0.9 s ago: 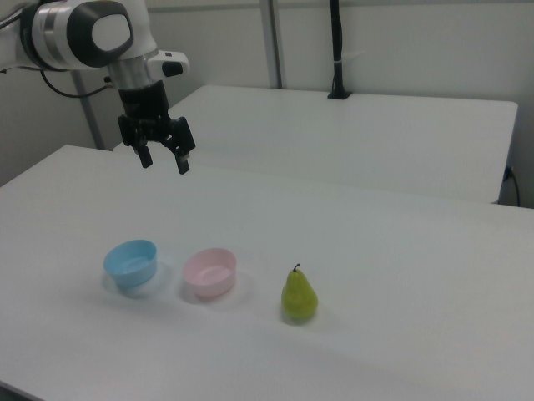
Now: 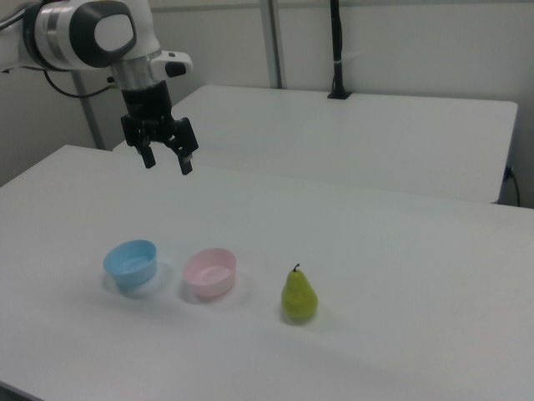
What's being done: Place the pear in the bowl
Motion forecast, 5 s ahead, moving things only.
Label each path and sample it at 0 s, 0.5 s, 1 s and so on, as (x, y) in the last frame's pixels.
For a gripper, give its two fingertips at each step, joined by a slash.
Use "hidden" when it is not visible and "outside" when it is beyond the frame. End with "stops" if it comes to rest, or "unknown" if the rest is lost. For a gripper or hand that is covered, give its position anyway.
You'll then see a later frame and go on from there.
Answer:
green pear: (299, 297) (299, 297) (299, 297) (299, 297) (300, 297) (283, 280) (258, 257) (233, 233) (220, 233) (214, 247) (209, 260)
gripper: (188, 173)/(154, 167) (223, 184)/(188, 177) (265, 220)/(226, 211) (307, 272)/(266, 265) (317, 294)/(280, 289) (316, 295)/(288, 292) (313, 269)/(284, 267) (258, 227)/(230, 226) (213, 233)/(189, 230) (216, 252)/(193, 250) (220, 259)/(197, 257)

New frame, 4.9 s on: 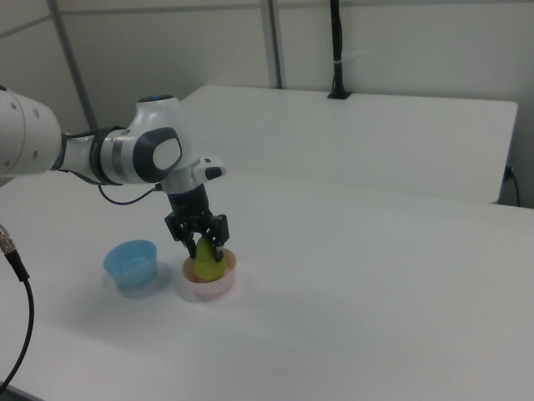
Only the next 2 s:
gripper: (219, 259)/(197, 257) (224, 255)/(193, 251) (218, 207)/(186, 203) (204, 175)/(171, 170) (193, 172)/(160, 167)

